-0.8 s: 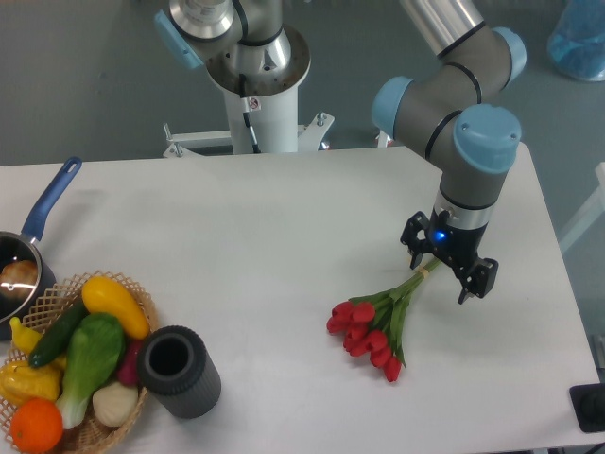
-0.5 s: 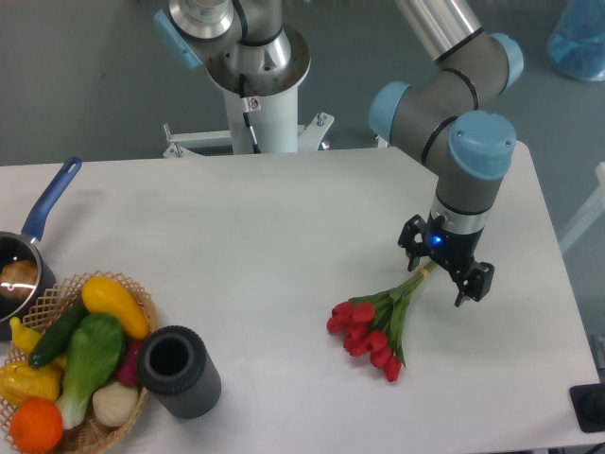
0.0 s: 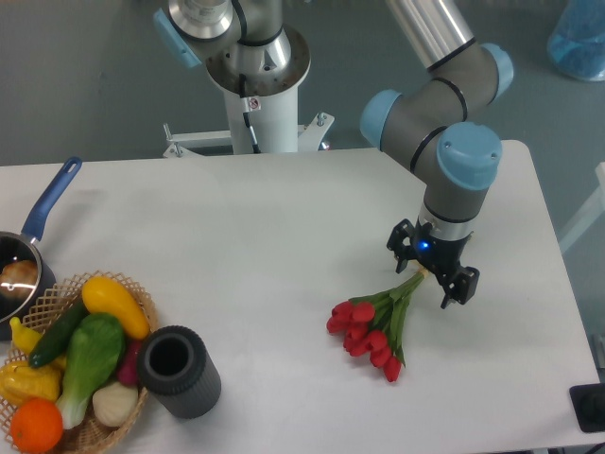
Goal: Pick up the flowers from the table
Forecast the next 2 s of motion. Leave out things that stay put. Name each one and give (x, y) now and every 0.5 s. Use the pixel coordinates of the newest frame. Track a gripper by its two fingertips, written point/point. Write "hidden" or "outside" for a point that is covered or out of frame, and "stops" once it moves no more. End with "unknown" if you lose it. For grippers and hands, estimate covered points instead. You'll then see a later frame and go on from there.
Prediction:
red tulip bouquet: (388, 314) (388, 314) (388, 314) (389, 314) (401, 310)
gripper: (443, 305)/(402, 272) (432, 307)/(393, 275) (405, 324)/(365, 294) (383, 317)/(383, 317) (398, 311)/(398, 311)

